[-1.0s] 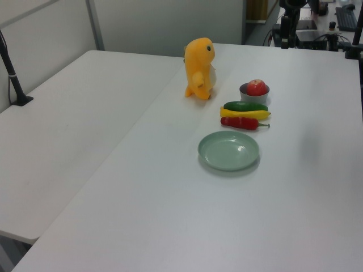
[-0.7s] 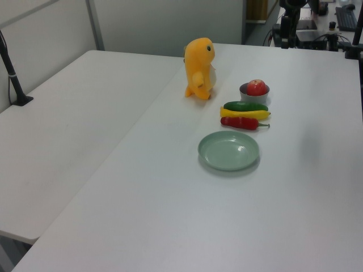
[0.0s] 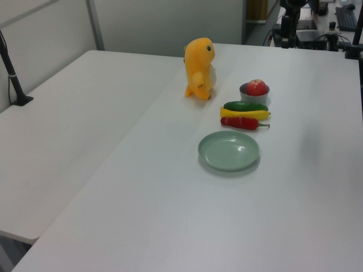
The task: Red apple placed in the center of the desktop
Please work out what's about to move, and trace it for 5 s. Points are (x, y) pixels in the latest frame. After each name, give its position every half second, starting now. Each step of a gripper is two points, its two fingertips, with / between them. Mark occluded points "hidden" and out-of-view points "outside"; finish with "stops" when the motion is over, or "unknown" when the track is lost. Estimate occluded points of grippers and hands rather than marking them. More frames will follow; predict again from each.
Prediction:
red apple: (256, 89) (256, 89) (256, 89) (256, 89) (256, 89) (256, 89) (256, 89) (256, 89) (256, 89) (254, 88) (254, 73)
gripper: (292, 36)/(285, 47) (292, 35)/(285, 47) (291, 33)/(287, 44) (289, 28)/(286, 36) (278, 36)/(272, 44) (267, 52)/(261, 62) (263, 68)/(257, 77) (260, 77)/(255, 86) (258, 81)/(253, 89) (255, 83)/(251, 90) (258, 64)/(252, 71)

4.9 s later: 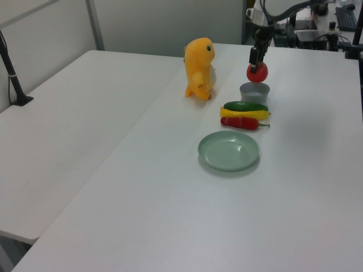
red apple: (257, 73) (236, 76) (216, 90) (209, 109) (207, 119) stops
gripper: (259, 65)/(254, 72) (239, 68)/(232, 75) (219, 82)/(212, 89) (210, 103)/(203, 111) (210, 112)/(203, 120) (210, 112)/(202, 122) (223, 95)/(214, 106) (247, 69)/(239, 80) (281, 46)/(272, 57) (298, 35)/(289, 46) (298, 36)/(289, 47)

